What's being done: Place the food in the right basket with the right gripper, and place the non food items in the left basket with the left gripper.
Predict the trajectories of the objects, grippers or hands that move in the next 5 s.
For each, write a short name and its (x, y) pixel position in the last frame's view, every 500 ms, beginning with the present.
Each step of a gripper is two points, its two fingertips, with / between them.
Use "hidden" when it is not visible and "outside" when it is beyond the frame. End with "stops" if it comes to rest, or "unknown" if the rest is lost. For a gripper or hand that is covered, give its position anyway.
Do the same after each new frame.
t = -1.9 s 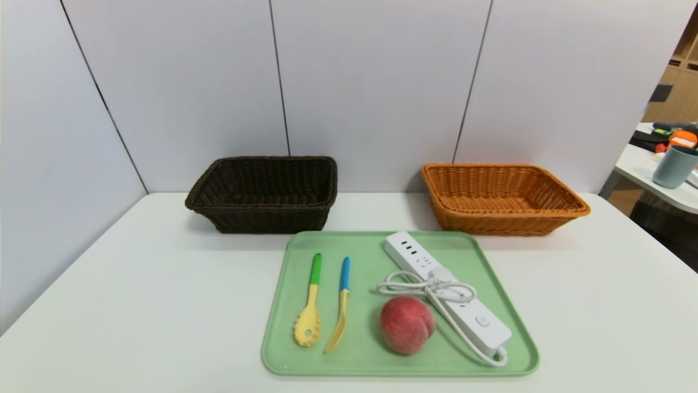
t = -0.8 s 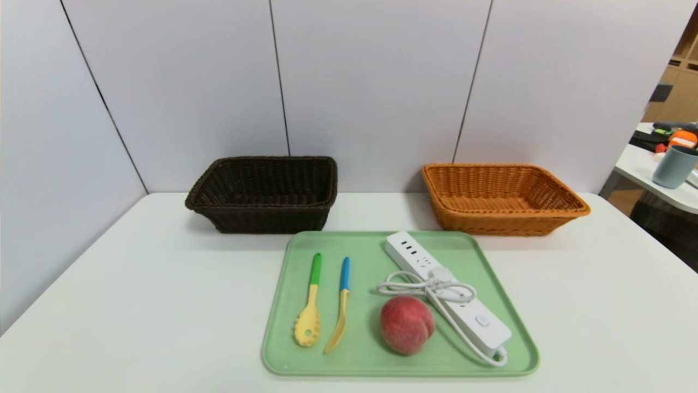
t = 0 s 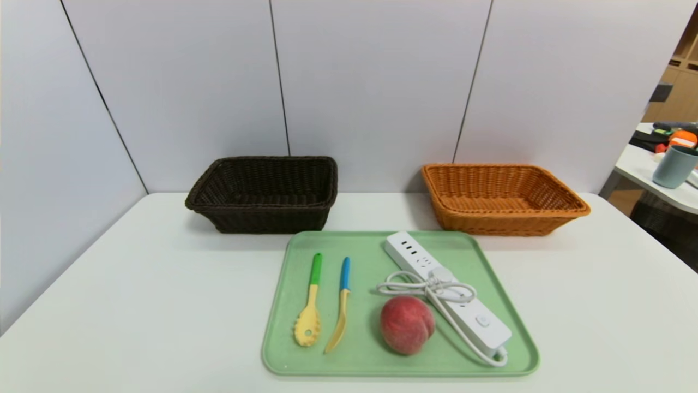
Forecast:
robot's left gripper: outside outside outside/(64, 355) (75, 271)/(138, 283) (154, 262)/(210, 269) (219, 246)/(276, 244) (253, 245)/(312, 238) (274, 254)/(331, 247) (277, 262)/(331, 261) (285, 264)/(339, 264) (285, 266)/(338, 267)
robot's right gripper: outside outside outside (659, 294)/outside (584, 277)/(634, 262) (561, 281)/(609, 266) (560, 278)/(608, 265) (559, 278)/(608, 265) (559, 277)/(608, 265) (561, 278)/(610, 266) (563, 283)/(612, 270)

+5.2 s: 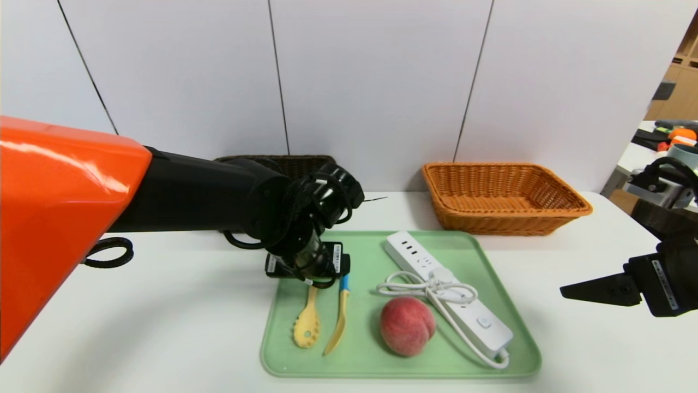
yellow pasta spoon with green handle: (310, 303) (310, 303) (310, 303) (310, 303) (309, 304) (303, 304) (284, 263) (246, 208) (233, 169) (245, 161) (252, 166)
robot's left gripper: (286, 267)/(339, 269) (287, 269)/(339, 271) (289, 271)/(340, 273) (292, 270)/(338, 272) (309, 274)/(318, 274) (310, 276)/(313, 276) (297, 238)/(301, 238) (267, 178)/(270, 179) (254, 147)/(257, 149) (265, 146)/(267, 148) (275, 153)/(276, 155)

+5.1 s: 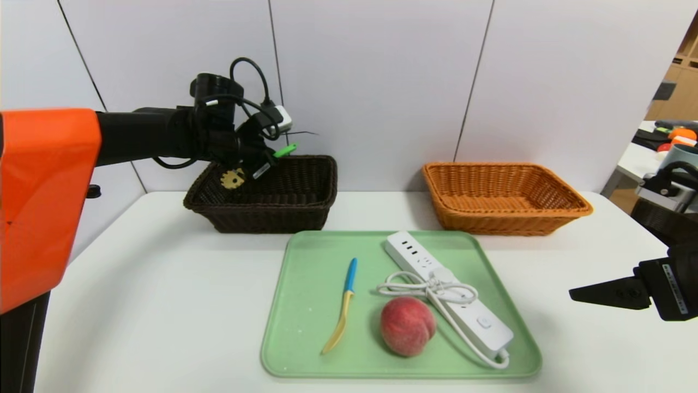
yellow pasta spoon with green handle: (253, 168) (262, 197) (263, 202) (263, 202) (263, 202) (263, 202) hidden hidden hidden hidden hidden
robot's left gripper: (275, 156)/(276, 158) (273, 157)/(280, 167) (269, 154)/(288, 175) (272, 149)/(302, 167) (268, 185)/(310, 205) (286, 221)/(338, 244) (296, 247)/(350, 267) (300, 264)/(352, 281) (305, 268)/(357, 285) (306, 272)/(357, 289) (303, 276)/(354, 293)

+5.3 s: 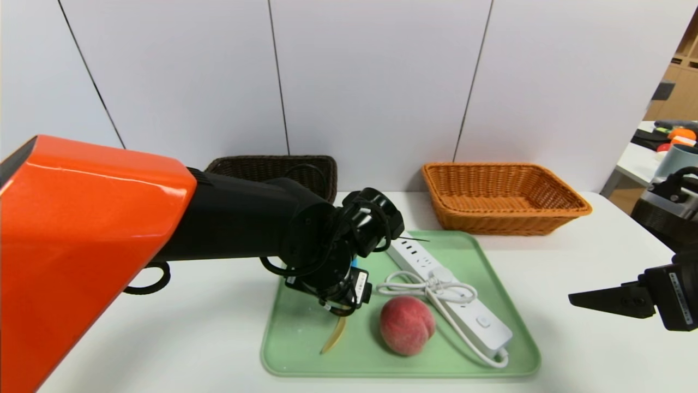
yellow utensil with blue handle: (344, 306) (344, 306) (344, 306) (344, 306) (342, 304) (332, 300) (305, 264) (282, 216) (260, 166) stops
robot's left gripper: (302, 276)/(354, 293) (311, 279)/(366, 290) (311, 284)/(365, 294) (309, 284)/(363, 294) (321, 289)/(346, 294) (332, 291)/(334, 292) (313, 258)/(316, 258) (263, 196)/(265, 197) (269, 164)/(271, 165) stops
robot's right gripper: (572, 290)/(620, 278) (572, 291)/(620, 278) (572, 292)/(621, 279) (572, 293)/(620, 280) (572, 292)/(620, 279) (573, 292)/(621, 279) (574, 294)/(622, 281) (574, 295)/(622, 282) (574, 299)/(622, 286) (573, 302)/(621, 289) (573, 306)/(622, 292)

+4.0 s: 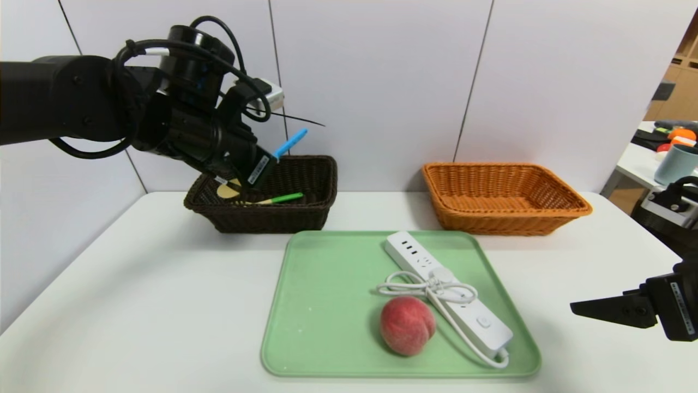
yellow utensil with blue handle: (260, 166) (260, 167) (261, 169) (262, 171) (267, 189) (273, 200) (273, 200) (273, 200) (273, 200) hidden (273, 200)
robot's left gripper: (269, 164)/(271, 165) (268, 165)/(269, 166) (268, 162)/(269, 164) (269, 172)/(270, 173) (266, 174)/(273, 187) (260, 159)/(276, 185) (264, 171)/(296, 194) (268, 192)/(312, 217) (272, 236)/(319, 276) (292, 264)/(340, 317) (272, 261)/(318, 315)
robot's right gripper: (574, 299)/(622, 286) (573, 302)/(621, 289) (573, 306)/(622, 292) (573, 307)/(621, 294) (571, 305)/(619, 292) (571, 303)/(619, 290) (569, 298)/(617, 286) (570, 298)/(618, 285) (571, 298)/(619, 284) (572, 297)/(620, 283) (543, 278)/(584, 256)

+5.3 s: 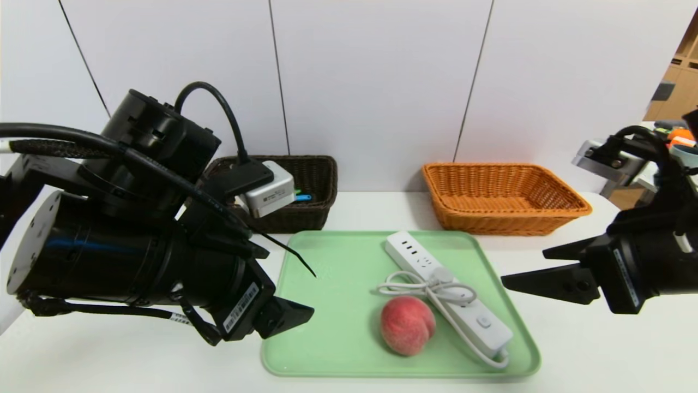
red peach: (407, 325) (407, 325) (407, 325) (407, 325) (407, 325) (402, 317) (396, 262) (443, 210) (491, 158) (494, 165) (490, 182)
robot's left gripper: (264, 255)/(309, 307) (256, 250)/(301, 300) (257, 249)/(302, 299) (258, 250)/(303, 299) (258, 251)/(303, 300) (257, 249)/(303, 299) (255, 245)/(302, 295) (255, 245)/(301, 295) (255, 248)/(301, 298) stops
robot's right gripper: (505, 272)/(543, 245) (426, 292)/(464, 255) (391, 328)/(429, 285) (385, 339)/(422, 295) (381, 345)/(418, 301) (386, 334)/(410, 306) (381, 264)/(409, 242) (434, 179)/(463, 171) (482, 147)/(511, 144) (495, 162)/(523, 161) (489, 168)/(523, 166)

